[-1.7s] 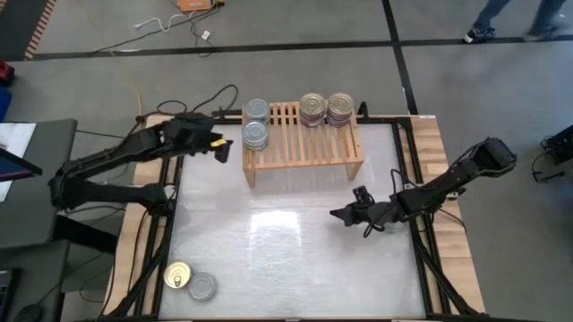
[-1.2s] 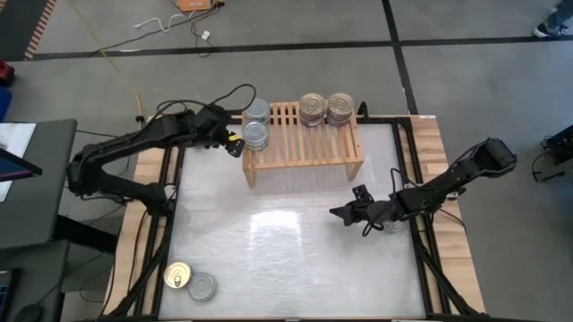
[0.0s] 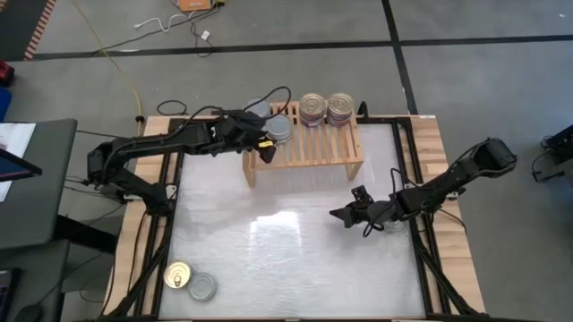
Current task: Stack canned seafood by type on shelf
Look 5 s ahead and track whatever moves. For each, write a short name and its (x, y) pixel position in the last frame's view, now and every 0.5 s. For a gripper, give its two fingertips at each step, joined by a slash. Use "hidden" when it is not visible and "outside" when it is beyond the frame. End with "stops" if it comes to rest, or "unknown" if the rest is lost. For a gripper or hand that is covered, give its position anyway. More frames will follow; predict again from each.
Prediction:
silver can: (278, 128) (282, 125) (284, 125) hidden hidden hidden hidden (285, 112) stops
silver can: (278, 133) (282, 131) (284, 131) hidden hidden hidden hidden (286, 117) stops
robot's left gripper: (269, 134)/(276, 140) (272, 128)/(279, 135) (276, 128)/(284, 137) (281, 138)/(287, 148) (282, 126)/(289, 134) (278, 123)/(286, 132) (276, 119)/(284, 128) (268, 119)/(276, 128) (242, 145)/(250, 153) (236, 183)/(241, 188) (237, 188)/(243, 194)
robot's right gripper: (330, 212)/(330, 212) (330, 212)/(330, 212) (330, 212)/(330, 212) (330, 212)/(330, 212) (330, 212)/(330, 212) (330, 212)/(330, 212) (329, 212)/(330, 212) (328, 212)/(329, 212) (330, 211)/(330, 211) (353, 210)/(354, 209) (364, 216)/(367, 215)

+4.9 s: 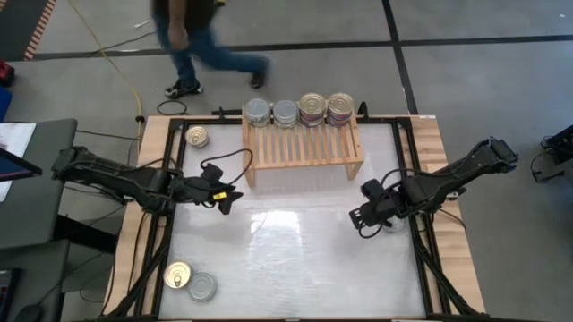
silver can: (392, 221) (392, 221) hidden hidden hidden hidden (372, 225) (363, 231) (327, 252) (323, 253) (321, 254)
robot's left gripper: (237, 188)/(243, 194) (239, 189)/(245, 195) (243, 190)/(249, 195) (244, 191)/(251, 195) (244, 192)/(251, 195) (244, 194)/(251, 197) (244, 194)/(250, 197) (244, 194)/(250, 197) (244, 194)/(250, 197) (259, 214)/(266, 216) (278, 231)/(285, 235)
robot's right gripper: (362, 215)/(363, 214) (374, 219)/(387, 214) (371, 225)/(387, 221) (364, 230)/(379, 225) (334, 236)/(343, 228) (365, 214)/(379, 209) (375, 211)/(386, 208) (381, 218)/(383, 217) (349, 231)/(350, 230) (343, 236)/(345, 234) (337, 248)/(344, 244)

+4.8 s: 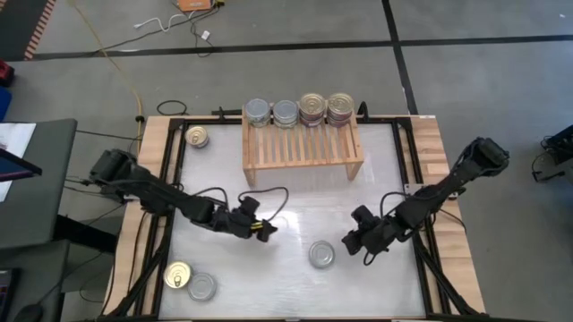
robot's left gripper: (270, 226)/(277, 229) (284, 236)/(290, 240) (284, 236)/(291, 241) (293, 243)/(299, 246) (294, 247)/(301, 248) (303, 253)/(310, 255) (303, 253)/(310, 254) (304, 250)/(311, 252) (304, 250)/(311, 251) (304, 249)/(311, 250) (303, 253)/(310, 255)
robot's right gripper: (342, 242)/(348, 238) (329, 254)/(336, 251) (330, 253)/(332, 252) (330, 251)/(331, 251) (327, 246)/(329, 245) (328, 248)/(329, 247) (329, 250)/(330, 250) (328, 251)/(331, 249) (326, 251)/(330, 249) (322, 253)/(325, 252) (322, 253)/(325, 252)

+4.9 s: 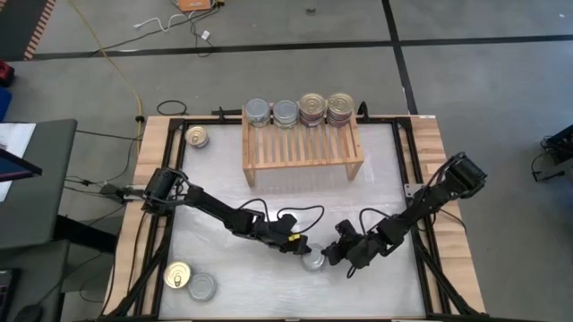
silver can: (312, 257) (313, 258) (314, 259) (314, 259) (314, 259) (315, 259) (317, 258) (315, 259) (317, 255) (327, 242) (337, 229)
robot's left gripper: (304, 251)/(311, 253) (303, 254)/(310, 256) (303, 254)/(310, 255) (304, 255)/(311, 257) (300, 259)/(307, 260) (302, 258)/(309, 258) (307, 259)/(314, 259) (309, 257)/(314, 257) (311, 253)/(316, 253) (316, 243)/(320, 243) (333, 229)/(336, 229)
robot's right gripper: (322, 253)/(326, 252) (323, 253)/(325, 253) (323, 253)/(325, 253) (325, 253)/(326, 252) (325, 252)/(327, 251) (327, 251)/(328, 250) (328, 251)/(329, 251) (326, 252)/(327, 252) (330, 248)/(332, 247) (356, 234)/(358, 233) (367, 227)/(370, 227)

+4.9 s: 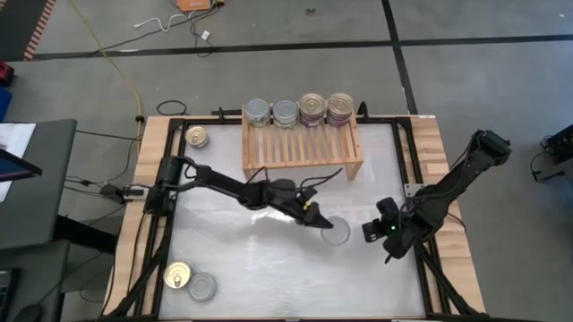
silver can: (335, 231) (346, 220) (351, 174) (345, 158) (339, 142) (330, 146) (298, 149) (252, 147) (248, 145) (244, 139) (250, 141)
robot's left gripper: (329, 229)/(332, 229) (342, 213)/(344, 218) (342, 169)/(348, 171) (342, 158)/(348, 159) (330, 142)/(337, 140) (326, 144)/(332, 142) (294, 146)/(302, 145) (247, 147)/(255, 144) (241, 146)/(245, 143) (239, 138)/(242, 135) (243, 141)/(247, 138)
robot's right gripper: (368, 227)/(369, 227) (367, 227)/(370, 227) (361, 232)/(364, 231) (373, 221)/(377, 218) (378, 219)/(383, 210) (378, 219)/(383, 209) (378, 219)/(383, 209) (378, 218)/(383, 209) (372, 211)/(379, 204) (361, 209)/(368, 203) (353, 211)/(361, 206)

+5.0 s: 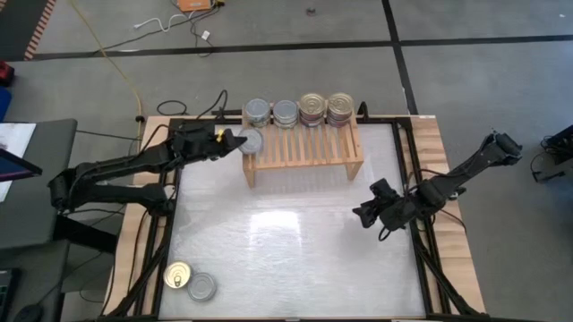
robot's left gripper: (243, 141)/(247, 138) (243, 139)/(247, 137) (245, 142)/(249, 138) (241, 137)/(248, 135) (249, 146)/(256, 144) (252, 141)/(258, 140) (250, 145)/(256, 143) (250, 145)/(256, 143) (249, 145)/(255, 142) (250, 142)/(254, 140) (255, 139)/(258, 138)

